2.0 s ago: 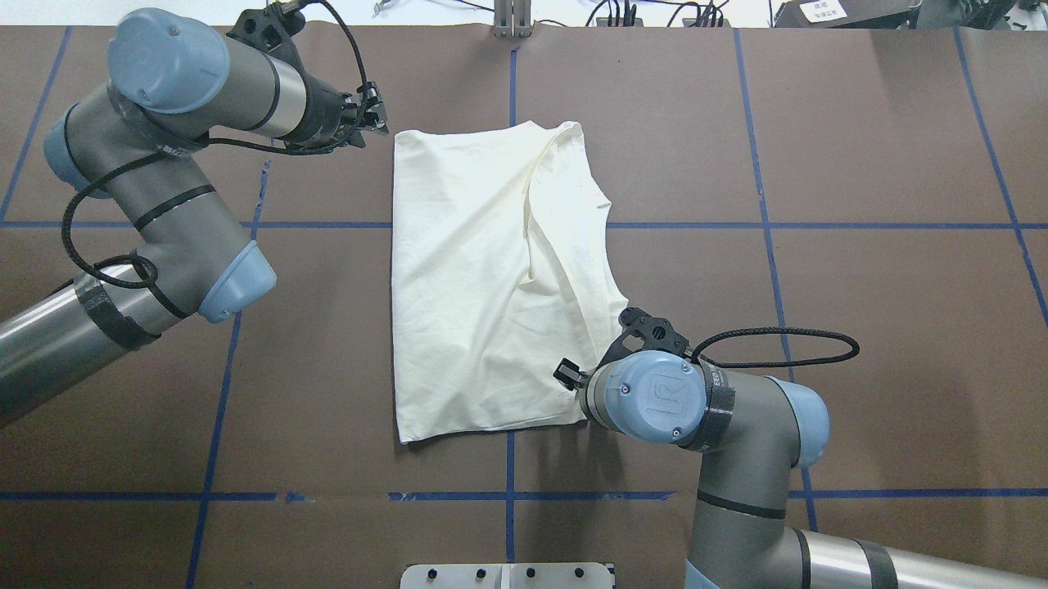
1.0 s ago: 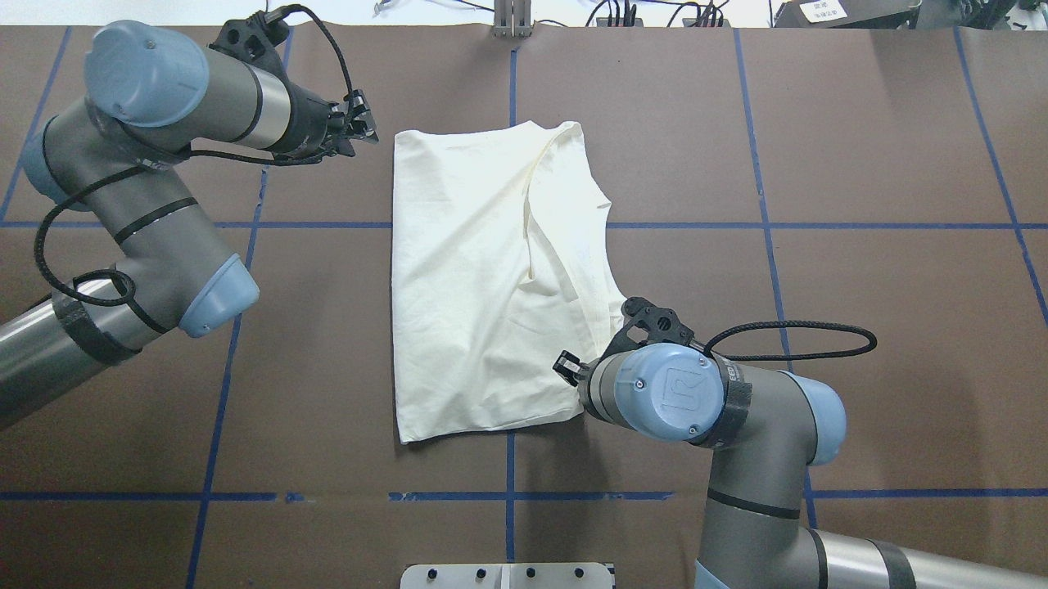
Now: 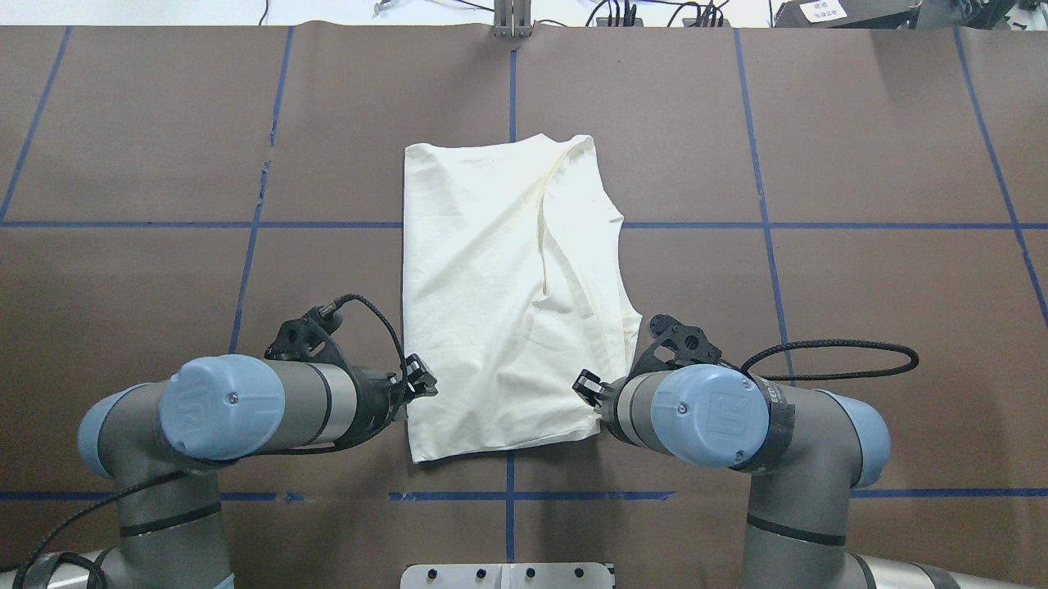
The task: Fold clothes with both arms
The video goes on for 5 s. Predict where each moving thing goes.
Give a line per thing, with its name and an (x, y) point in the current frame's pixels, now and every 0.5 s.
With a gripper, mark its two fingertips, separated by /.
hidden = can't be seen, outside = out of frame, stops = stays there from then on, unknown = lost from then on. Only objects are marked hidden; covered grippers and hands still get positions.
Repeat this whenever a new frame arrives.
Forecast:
cream-white shirt: (513, 296) (513, 296) (513, 296) (514, 296) (519, 336) (515, 341) (526, 299) (520, 290) (514, 281) stops
robot's left gripper: (406, 409)/(433, 387) (406, 454)/(435, 432) (405, 460)/(429, 443) (416, 454)/(417, 454) (409, 478)/(410, 478) (418, 447)/(419, 446) (407, 292)/(408, 291) (402, 207)/(403, 207) (394, 197)/(396, 196) (361, 231)/(373, 225) (390, 276)/(391, 276)
robot's right gripper: (601, 406)/(604, 408) (601, 407)/(604, 409) (601, 407)/(604, 409) (602, 407)/(605, 408) (616, 440)/(619, 441) (625, 394)/(628, 396) (615, 267)/(618, 269) (595, 217)/(597, 219) (583, 217)/(585, 218) (578, 215)/(580, 217) (575, 213)/(577, 215)

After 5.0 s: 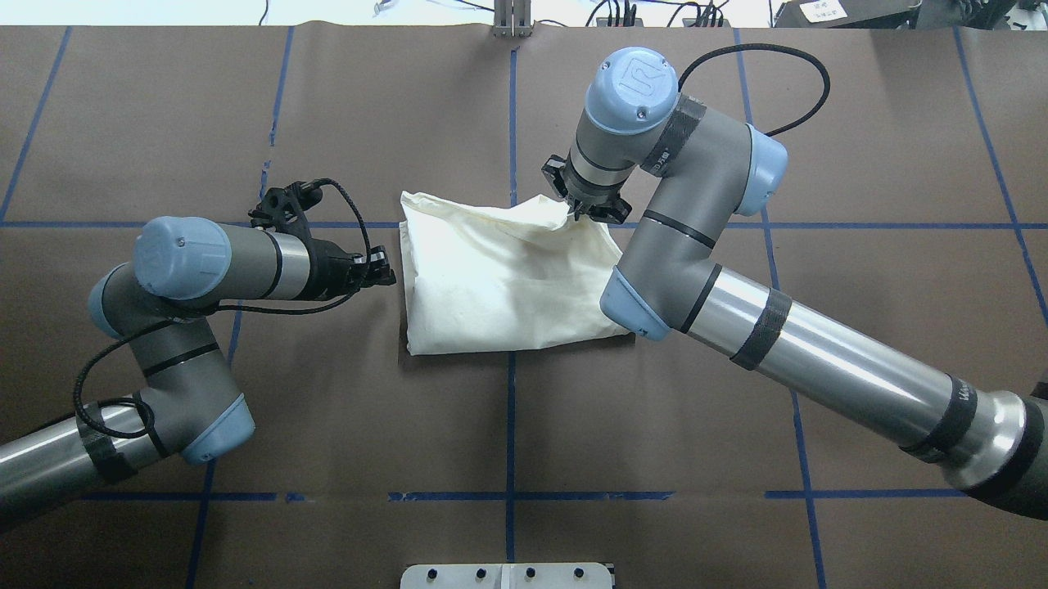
robot's left gripper: (393, 277)/(393, 277) (424, 314)/(424, 314) (422, 386)/(422, 385) (430, 371)/(430, 371) (447, 289)/(447, 289) (407, 312)/(407, 312) (396, 334)/(396, 334) (303, 254)/(303, 254) (54, 178)/(54, 179) outside outside
robot's right gripper: (575, 213)/(577, 215) (575, 213)/(577, 214) (576, 213)/(579, 215) (586, 174)/(611, 188) (565, 165)/(619, 193) (560, 173)/(615, 200) (593, 179)/(649, 205) (710, 155)/(769, 173) (937, 124)/(1001, 128) outside outside

